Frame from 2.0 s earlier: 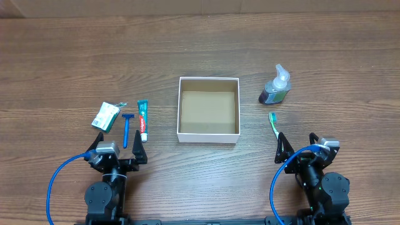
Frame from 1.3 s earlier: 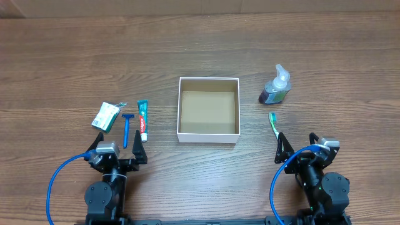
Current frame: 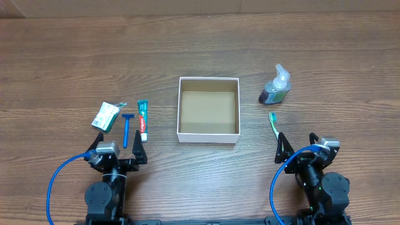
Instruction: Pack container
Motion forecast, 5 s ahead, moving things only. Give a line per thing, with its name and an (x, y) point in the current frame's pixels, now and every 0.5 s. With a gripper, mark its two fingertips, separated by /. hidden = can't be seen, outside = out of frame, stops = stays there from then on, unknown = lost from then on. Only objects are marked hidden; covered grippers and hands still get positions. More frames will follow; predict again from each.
clear soap pump bottle: (276, 88) (276, 88) (276, 88) (276, 88) (276, 88) (276, 88) (276, 88) (276, 88) (275, 87) (274, 87) (256, 79)
robot's right gripper: (281, 134)/(311, 134) (272, 136)/(300, 129) (282, 95)/(315, 93) (282, 40)/(317, 39) (270, 65)/(300, 61) (267, 75)/(294, 71) (267, 75)/(292, 72) (272, 75)/(285, 73) (275, 75)/(282, 74) (274, 70)/(281, 69) (256, 62)/(264, 59)

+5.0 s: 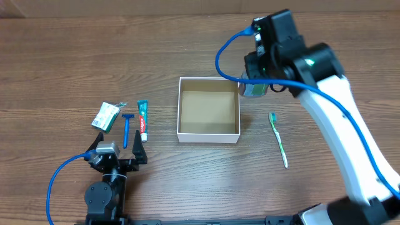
clear soap pump bottle: (256, 79) (248, 82) (228, 82) (218, 81) (222, 84) (227, 86) stops
robot's right gripper: (256, 62)/(264, 59) (248, 60)/(256, 58) (217, 66)/(224, 64) (213, 63)/(219, 61) (221, 68)/(227, 66) (224, 71)/(230, 69) (213, 74)/(236, 68) (227, 72)/(260, 65) (266, 83)/(303, 84) (269, 107)/(303, 110) (267, 127)/(297, 130)

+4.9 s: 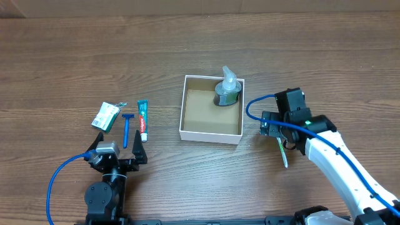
green toothbrush: (278, 139) (278, 139) (278, 139) (278, 139) (278, 140) (277, 140) (277, 140) (276, 139) (276, 139) (277, 129) (252, 126)
robot's right gripper: (268, 123)/(298, 126) (267, 137)/(297, 141) (268, 143)/(297, 147) (274, 145)/(286, 146) (271, 146)/(282, 147) (275, 146)/(283, 147) (277, 142)/(286, 143) (274, 139)/(282, 139) (279, 142)/(280, 143) (281, 133)/(282, 133) (279, 109)/(279, 110)

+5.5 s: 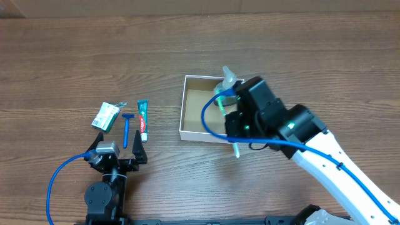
green toothbrush: (227, 123) (210, 114) (204, 112) stops
robot's left gripper: (103, 134)/(137, 132) (103, 134)/(137, 132) (103, 134)/(137, 132) (103, 134)/(137, 132) (103, 134)/(137, 132) (103, 134)/(137, 132) (103, 134)/(137, 132) (130, 133)/(156, 138) (121, 141)/(151, 140) (128, 137)/(157, 129) (135, 121)/(157, 117)
robot's right gripper: (230, 125)/(230, 124) (208, 117)/(209, 116) (205, 106)/(208, 105) (204, 105)/(209, 104) (254, 101)/(264, 101) (313, 93)/(348, 111) stops

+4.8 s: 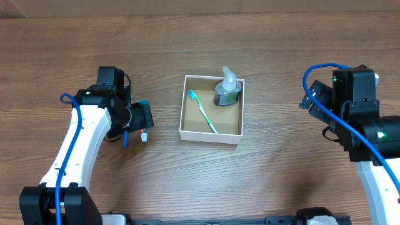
Colgate toothpaste tube: (143, 120) (143, 120) (143, 120) (145, 120) (147, 120) (156, 113) (187, 94) (197, 106) (190, 115) stops
robot's left gripper: (126, 128)/(152, 120) (134, 123)/(157, 119) (136, 125)/(159, 122) (139, 124)/(160, 122) (145, 123)/(152, 123) (146, 117)/(149, 117) (185, 99)/(188, 99) (195, 104)/(216, 104) (115, 119)/(151, 113) (112, 119)/(145, 112) (114, 134)/(144, 128)

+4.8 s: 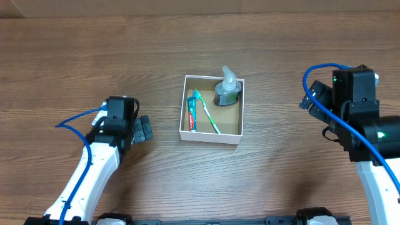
blue razor: hidden hidden hidden (134, 125) (147, 107) (189, 106) (206, 115) (209, 120) stops
robot's left gripper: (113, 131)/(143, 124) (121, 132)/(148, 128) (130, 131)/(140, 129) (134, 128)/(135, 127) (143, 109)/(144, 109) (193, 112)/(196, 112) (192, 109)/(213, 110) (79, 139)/(108, 118) (76, 137)/(76, 137) (82, 125)/(84, 123) (88, 116)/(88, 115)

